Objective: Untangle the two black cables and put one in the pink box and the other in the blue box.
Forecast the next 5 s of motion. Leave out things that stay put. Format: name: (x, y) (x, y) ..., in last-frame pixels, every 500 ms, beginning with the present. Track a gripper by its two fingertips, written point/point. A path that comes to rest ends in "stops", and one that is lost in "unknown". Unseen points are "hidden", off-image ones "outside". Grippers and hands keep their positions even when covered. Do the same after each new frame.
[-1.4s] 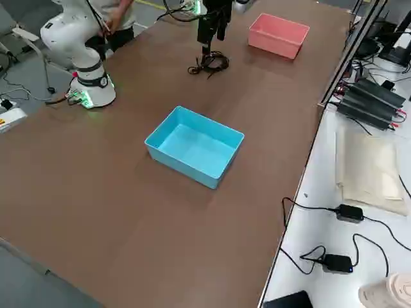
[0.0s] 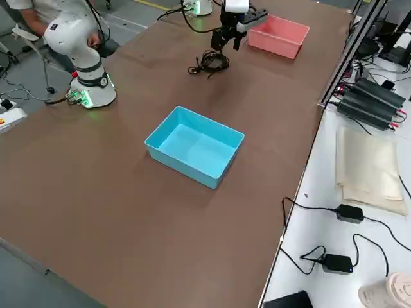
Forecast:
small black cable: (203, 67) (203, 67) (203, 67) (203, 67) (203, 67) (205, 68) (207, 68) (219, 63) (227, 59) (231, 54) (230, 52)
coiled black cable: (215, 62) (215, 62) (215, 62) (215, 62) (215, 62) (216, 63) (217, 63) (228, 56) (236, 51) (239, 46) (239, 45)
robot's left gripper: outside (259, 23)/(250, 14) (252, 47)/(239, 40) (241, 61)/(228, 56) (231, 67)/(219, 62) (228, 68)/(222, 65) (230, 66)/(228, 66) (250, 55)/(247, 54) (248, 50)/(245, 50) (253, 45)/(250, 44) (252, 43)/(249, 43)
robot's right gripper: (219, 58)/(235, 49) (217, 64)/(235, 58) (214, 74)/(231, 68) (211, 80)/(229, 74) (212, 83)/(229, 78) (212, 84)/(229, 79) (212, 84)/(229, 79) (212, 83)/(230, 79) (216, 76)/(234, 73) (213, 68)/(232, 68) (217, 56)/(236, 57)

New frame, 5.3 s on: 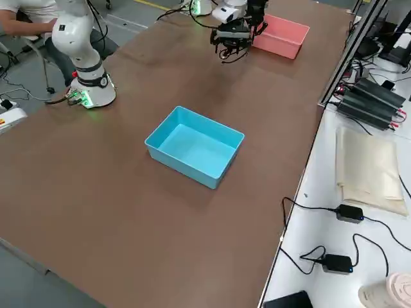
small black cable: (229, 51) (227, 51) (225, 51) (225, 52) (226, 53) (219, 63) (207, 77) (203, 97) (202, 118) (200, 138) (201, 147)
coiled black cable: (238, 45) (238, 45) (238, 45) (239, 46) (242, 48) (251, 42) (264, 31) (271, 22) (278, 14) (284, 6) (286, 20)
robot's left gripper: (252, 43)/(249, 43) (252, 43)/(249, 43) (252, 43)/(249, 43) (254, 42)/(251, 42) (255, 43)/(253, 42) (261, 45)/(258, 44) (274, 35)/(272, 34) (295, 13)/(293, 12) (299, 9)/(297, 8) outside (296, 3)/(294, 2)
robot's right gripper: (217, 52)/(236, 53) (216, 50)/(234, 50) (220, 51)/(230, 52) (223, 52)/(226, 52) (224, 52)/(227, 52) (221, 57)/(224, 57) (212, 81)/(215, 80) (205, 112)/(208, 112) (205, 137)/(208, 136) (205, 142)/(208, 140) (200, 142)/(217, 135)

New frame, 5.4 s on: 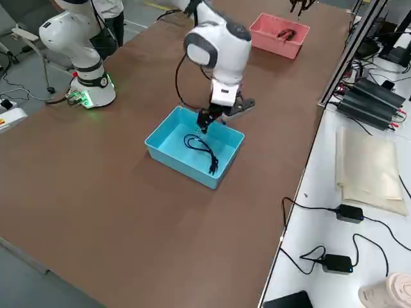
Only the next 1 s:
robot's left gripper: (299, 14)/(292, 11) outside outside
robot's right gripper: (205, 130)/(223, 121) (208, 100)/(225, 89) (213, 73)/(229, 62)

